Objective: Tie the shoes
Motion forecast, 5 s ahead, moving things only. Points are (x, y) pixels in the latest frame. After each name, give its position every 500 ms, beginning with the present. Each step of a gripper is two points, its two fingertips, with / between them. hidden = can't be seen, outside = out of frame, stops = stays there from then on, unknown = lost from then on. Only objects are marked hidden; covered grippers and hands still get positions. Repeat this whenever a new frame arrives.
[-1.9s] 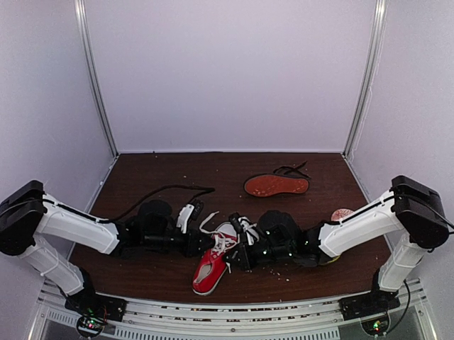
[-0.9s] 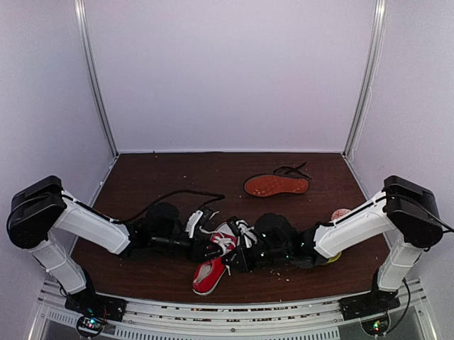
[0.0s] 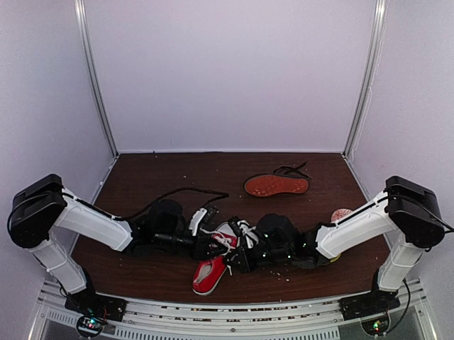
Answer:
left gripper: (228, 247)/(226, 251) (223, 246)/(221, 249) (224, 248)/(223, 252) (226, 247)/(225, 250) (228, 246)/(227, 248) (230, 243)/(228, 246) (222, 241)/(220, 244) (209, 241)/(209, 244) stops
right gripper: (223, 258)/(225, 262) (226, 260)/(227, 263) (226, 260)/(227, 263) (226, 260)/(227, 263) (226, 260)/(227, 263) (227, 259)/(228, 263) (221, 255)/(222, 260) (208, 249)/(209, 254) (219, 261)/(222, 266) (229, 257)/(231, 262) (217, 259)/(219, 263)

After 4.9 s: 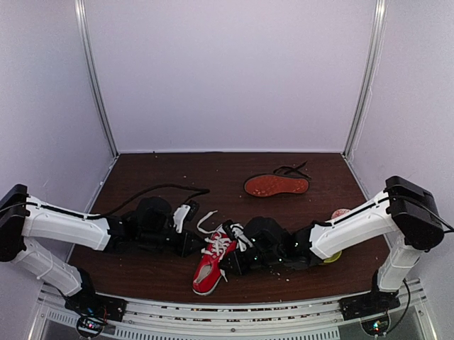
left gripper: (209, 242)/(208, 245) (209, 242)/(208, 245) (206, 239)/(206, 242) (210, 239)/(209, 242) (207, 241)/(206, 245) (199, 243)/(198, 246) (195, 248)/(194, 251) (208, 246)/(207, 251) (209, 246)/(209, 251) (210, 245)/(210, 249) (209, 244)/(208, 247)
right gripper: (219, 263)/(221, 268) (212, 247)/(214, 251) (205, 244)/(209, 249) (210, 236)/(212, 241) (200, 231)/(202, 236) (198, 232)/(200, 236) (199, 234)/(201, 237) (199, 234)/(201, 237) (200, 234)/(202, 237) stops

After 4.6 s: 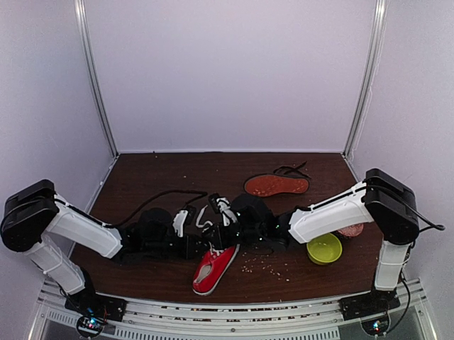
left gripper: (211, 245)/(210, 249) (208, 244)/(207, 247) (199, 249)/(197, 252) (189, 256)/(188, 259) (187, 257)/(185, 260) (187, 257)/(185, 260) (187, 257)/(185, 260) (188, 257)/(186, 260) (193, 258)/(192, 261) stops
right gripper: (201, 233)/(204, 237) (203, 233)/(206, 237) (210, 221)/(212, 226) (207, 211)/(211, 217) (193, 218)/(199, 225) (191, 236)/(198, 241) (197, 242)/(203, 244) (206, 234)/(211, 236) (244, 204)/(249, 206) (247, 226)/(254, 228) (246, 231)/(252, 235)

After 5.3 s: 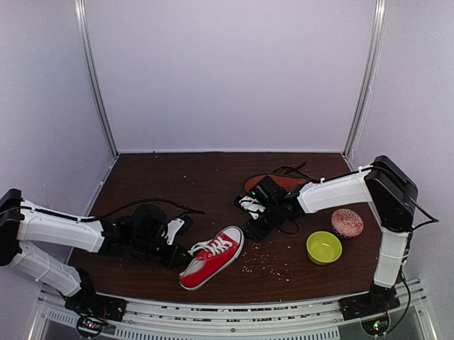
left gripper: (193, 258)/(192, 261) (193, 258)/(192, 261) (194, 257)/(192, 260) (197, 256)/(195, 259) (208, 251)/(206, 256) (202, 250)/(198, 258) (204, 250)/(200, 256) (207, 248)/(204, 253) (205, 246)/(203, 249) (192, 245)/(191, 248) (195, 258)/(193, 261)
right gripper: (245, 232)/(248, 236) (246, 225)/(249, 228) (261, 198)/(263, 201) (277, 182)/(279, 186) (294, 214)/(296, 218) (293, 214)/(295, 218) (293, 215)/(294, 218) (293, 215)/(294, 219) (299, 211)/(300, 215) (315, 208)/(316, 212) (317, 205)/(319, 208)

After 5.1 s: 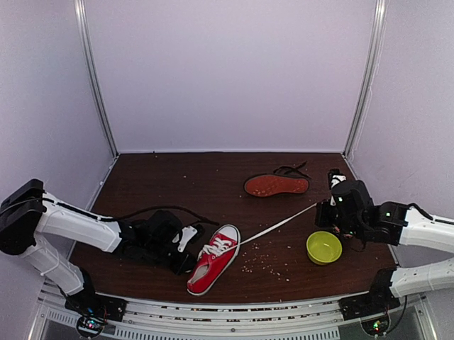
left gripper: (197, 263)/(195, 266) (204, 264)/(201, 267) (172, 243)/(171, 246) (185, 214)/(183, 218) (198, 207)/(197, 211) (205, 210)/(204, 213) (206, 209)/(204, 213) (220, 247)/(216, 252) (225, 260)/(220, 265) (220, 263)/(217, 267) (209, 265)/(207, 267)
right gripper: (316, 203)/(318, 207) (314, 195)/(315, 198) (317, 201)/(318, 205) (235, 237)/(236, 241) (203, 236)/(206, 241) (203, 225)/(207, 231) (202, 216)/(204, 221) (226, 209)/(228, 212) (231, 207)/(232, 210) (243, 202)/(245, 205) (266, 215)/(268, 219)

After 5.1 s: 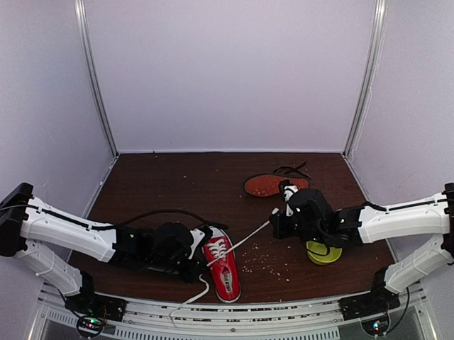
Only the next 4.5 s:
left gripper: (208, 265)/(206, 268) (207, 264)/(205, 266) (216, 250)/(215, 253) (218, 247)/(216, 251) (221, 245)/(220, 249) (221, 245)/(220, 249) (220, 244)/(218, 247) (218, 242)/(217, 245) (207, 230)/(206, 233) (200, 231)/(197, 233)
right gripper: (270, 217)/(271, 221) (272, 224)/(273, 227) (227, 203)/(228, 206) (230, 231)/(233, 235) (222, 255)/(225, 260) (211, 257)/(216, 261) (211, 253)/(216, 256) (212, 253)/(215, 256) (216, 251)/(219, 255) (217, 251)/(220, 254)

